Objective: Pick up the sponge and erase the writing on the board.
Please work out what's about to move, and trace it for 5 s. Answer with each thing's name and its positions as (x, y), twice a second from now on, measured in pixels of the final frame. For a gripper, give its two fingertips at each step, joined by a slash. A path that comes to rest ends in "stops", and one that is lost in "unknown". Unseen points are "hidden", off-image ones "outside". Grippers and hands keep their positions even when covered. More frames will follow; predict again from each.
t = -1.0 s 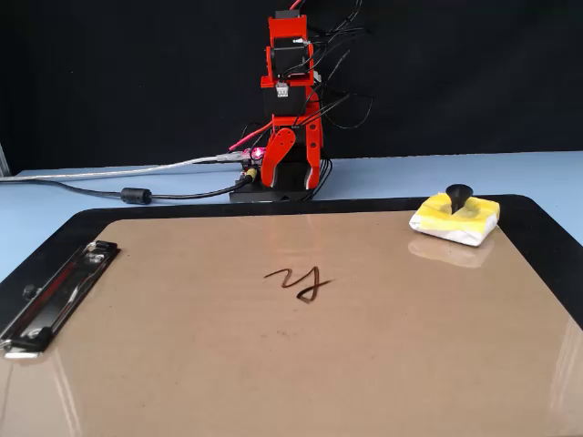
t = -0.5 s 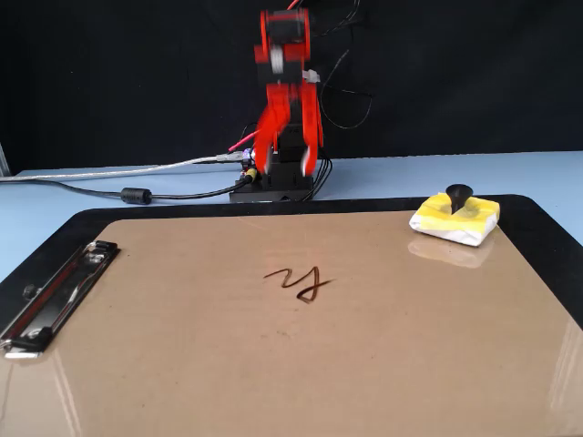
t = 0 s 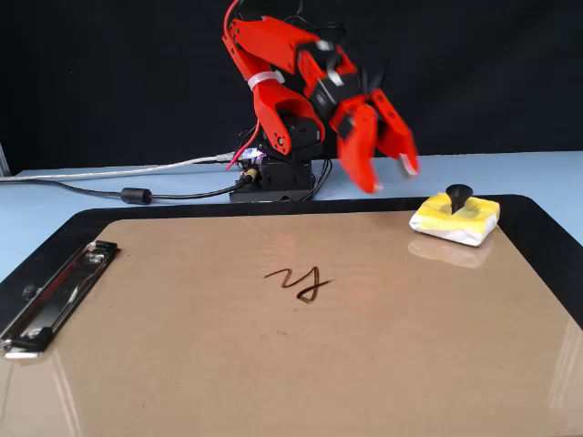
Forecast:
yellow and white sponge with black knob: (455, 218) (455, 218) (455, 218) (409, 222) (332, 230) (270, 248) (268, 283) (286, 243) (302, 267) (320, 272) (309, 235)
red robot gripper: (377, 190)/(414, 175) (411, 201)/(440, 184) (445, 211)/(466, 193) (407, 220)/(428, 206) (322, 228)/(346, 222) (251, 245)/(280, 246) (247, 277)/(279, 278) (269, 237)/(296, 238) (282, 261)/(313, 260) (300, 266)/(331, 263) (293, 231)/(320, 229)

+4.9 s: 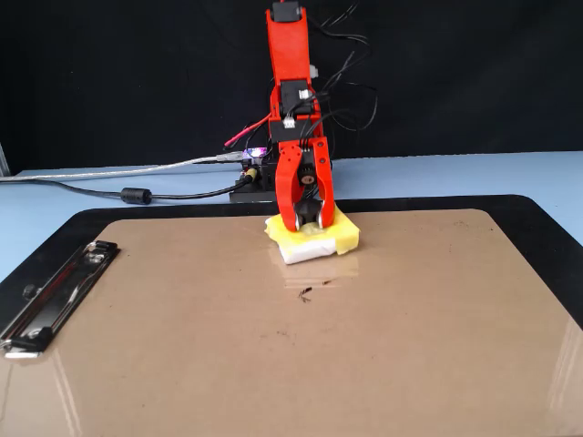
yellow and white sponge with black knob: (312, 233) (300, 243) (289, 252) (332, 257) (363, 292) (321, 236) (322, 280) (354, 246) (404, 229) (453, 213) (465, 219)
red robot gripper: (296, 229)/(322, 227) (282, 238)/(310, 237) (269, 247)/(297, 247) (312, 253)/(342, 252) (339, 291)/(373, 289) (302, 236)/(329, 232) (301, 279)/(332, 275) (338, 245)/(366, 239) (397, 228)/(421, 217) (456, 211)/(476, 195) (420, 178)/(446, 163)

